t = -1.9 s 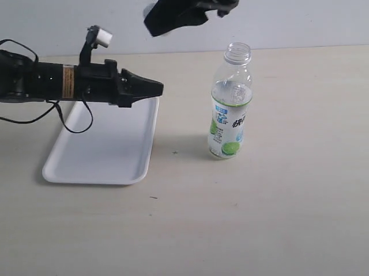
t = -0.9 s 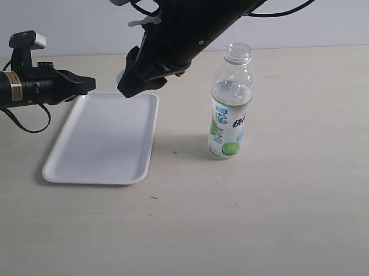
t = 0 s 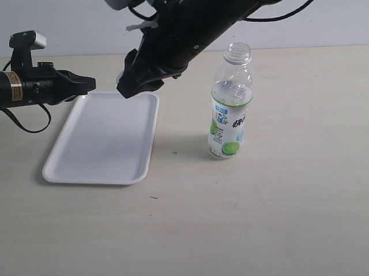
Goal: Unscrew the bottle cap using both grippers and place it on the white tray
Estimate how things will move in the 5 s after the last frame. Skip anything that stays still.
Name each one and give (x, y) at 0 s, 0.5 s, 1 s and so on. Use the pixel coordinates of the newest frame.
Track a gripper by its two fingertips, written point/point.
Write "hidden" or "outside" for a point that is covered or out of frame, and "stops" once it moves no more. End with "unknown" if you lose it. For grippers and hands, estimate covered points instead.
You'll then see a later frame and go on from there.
white bottle cap: (125, 80) hidden hidden hidden (130, 149) stops
robot's left gripper: (97, 83)/(97, 83) (97, 83)/(97, 83) (73, 60)/(73, 60) (64, 61)/(65, 61) (69, 69)/(69, 69) (74, 81)/(74, 81) (71, 156)/(71, 156) (73, 176)/(73, 177) (73, 176)/(73, 177) (72, 175)/(72, 176) outside
robot's right gripper: (121, 94)/(138, 80) (114, 120)/(131, 105) (119, 139)/(136, 125) (117, 153)/(134, 140) (107, 149)/(135, 130) (126, 23)/(127, 22) outside outside outside stops

